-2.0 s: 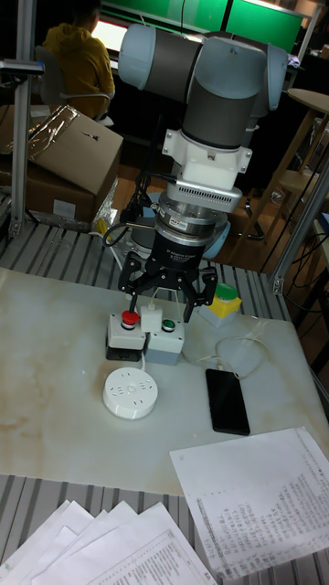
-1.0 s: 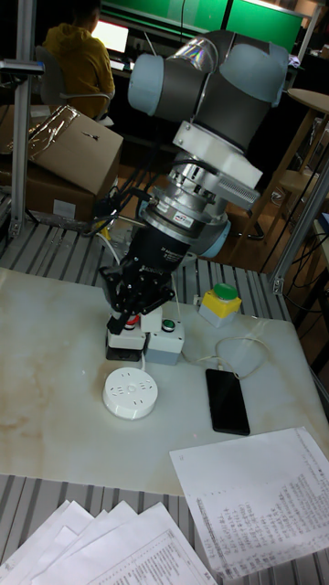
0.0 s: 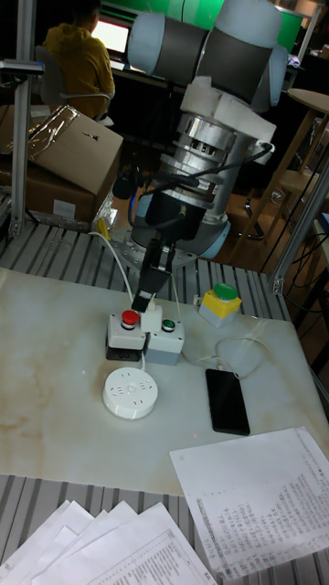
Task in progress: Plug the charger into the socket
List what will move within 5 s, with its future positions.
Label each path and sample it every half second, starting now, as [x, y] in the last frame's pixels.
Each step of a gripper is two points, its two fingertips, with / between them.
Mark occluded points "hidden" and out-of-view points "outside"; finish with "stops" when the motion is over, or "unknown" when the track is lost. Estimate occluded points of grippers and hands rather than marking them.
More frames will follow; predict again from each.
black two-finger gripper: [138, 309]/[148, 294] [147, 291]/[143, 297] [148, 299]/[144, 303] [147, 307]/[145, 307] [141, 314]/[139, 308] [140, 315]/[138, 307] [142, 314]/[139, 305] [146, 311]/[143, 303] [146, 309]/[152, 302] [145, 308]/[162, 301] [143, 307]/[173, 300]

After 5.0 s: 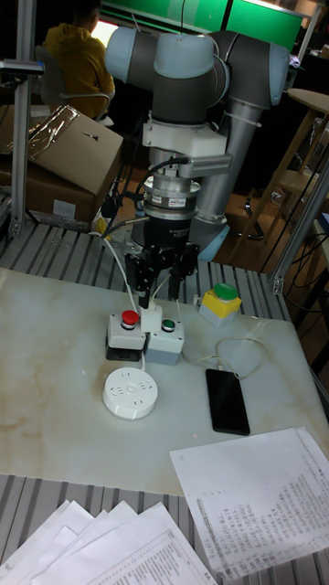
black two-finger gripper: [143, 307]/[173, 300] [155, 316]/[176, 313] [166, 325]/[178, 326] [170, 330]/[180, 332] [171, 332]/[180, 333] [163, 324]/[168, 322] [155, 316]/[156, 312] [149, 309]/[146, 303] [151, 309]/[148, 302] [153, 309]/[150, 302] [150, 309]/[147, 300]

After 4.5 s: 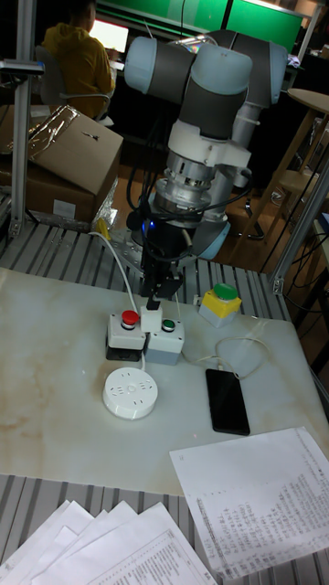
white charger: [151, 319] [151, 319] [151, 319] [151, 319] [151, 319] [151, 319] [151, 318] [151, 317] [150, 316] [149, 304] [148, 297]
black two-finger gripper: [153, 309]/[150, 302] [150, 309]/[147, 300] [149, 310]/[145, 300] [148, 313]/[145, 302] [147, 315]/[144, 304] [148, 317]/[145, 305] [149, 318]/[147, 307] [150, 318]/[148, 308] [150, 318]/[149, 309] [148, 306]/[150, 298] [145, 298]/[150, 291]

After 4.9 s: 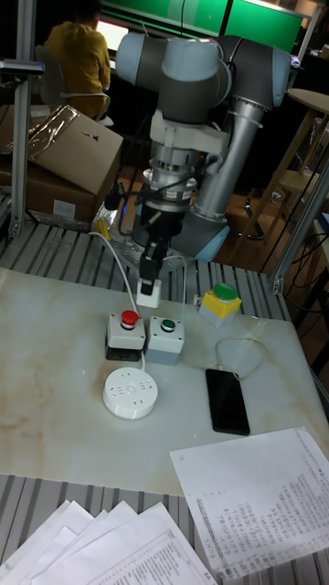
white charger: [149, 293] [148, 315] [147, 338] [152, 344] [152, 352] [143, 356] [134, 361] [131, 363] [131, 363] [132, 365] [130, 368]
black two-finger gripper: [146, 294]/[150, 286] [143, 314]/[151, 308] [140, 335]/[152, 331] [145, 341]/[158, 337] [144, 348]/[159, 344] [135, 353]/[150, 350] [126, 358]/[142, 355] [123, 360]/[138, 356] [123, 359]/[139, 356] [124, 361]/[140, 358] [122, 364]/[138, 361]

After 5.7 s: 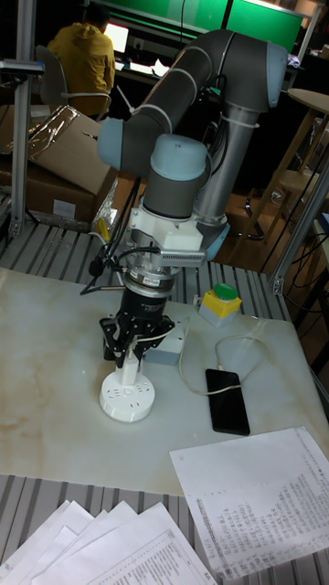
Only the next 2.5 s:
white charger: [127, 371] [128, 376] [130, 381] stops
round white power socket: [127, 396] [129, 400] [132, 406] stops
black two-finger gripper: [119, 367]/[136, 364] [119, 370]/[146, 364] [120, 374]/[158, 365] [129, 350]/[156, 344] [140, 319]/[155, 317] [149, 295]/[153, 296]

